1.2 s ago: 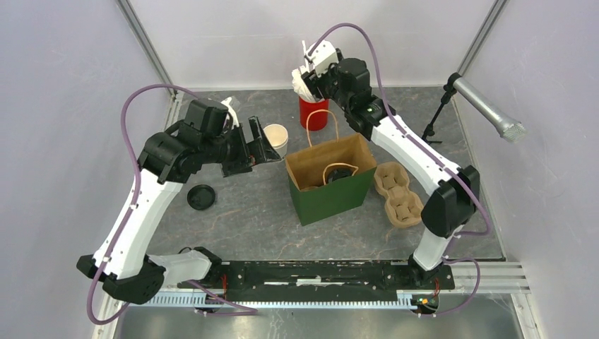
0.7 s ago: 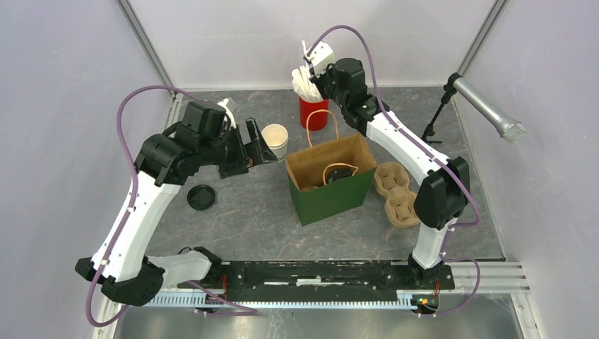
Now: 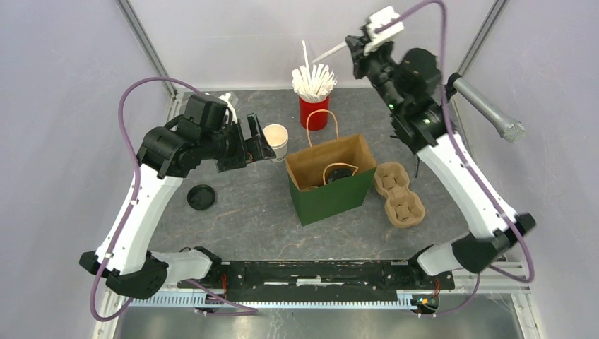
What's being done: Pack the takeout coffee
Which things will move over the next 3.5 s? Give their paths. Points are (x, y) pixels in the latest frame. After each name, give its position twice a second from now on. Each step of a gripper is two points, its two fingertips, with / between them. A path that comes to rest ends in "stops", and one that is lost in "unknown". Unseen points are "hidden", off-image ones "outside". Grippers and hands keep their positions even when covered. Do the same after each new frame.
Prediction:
white wrapped straw: (330, 51) (360, 83) (335, 133) (339, 142) (351, 161) hidden hidden hidden
robot's left gripper: (247, 163)/(274, 155) (250, 161)/(276, 153) (252, 161)/(279, 152) (246, 173)/(272, 164) (241, 171)/(267, 162) (241, 162)/(266, 152) (232, 140)/(254, 137) (224, 155)/(248, 153)
robot's right gripper: (349, 36)/(349, 36) (401, 70)/(401, 70) (351, 114)/(351, 114) (351, 116)/(351, 116) (326, 132)/(326, 131) (301, 135)/(316, 111) (357, 130)/(388, 117) (362, 146)/(392, 137)

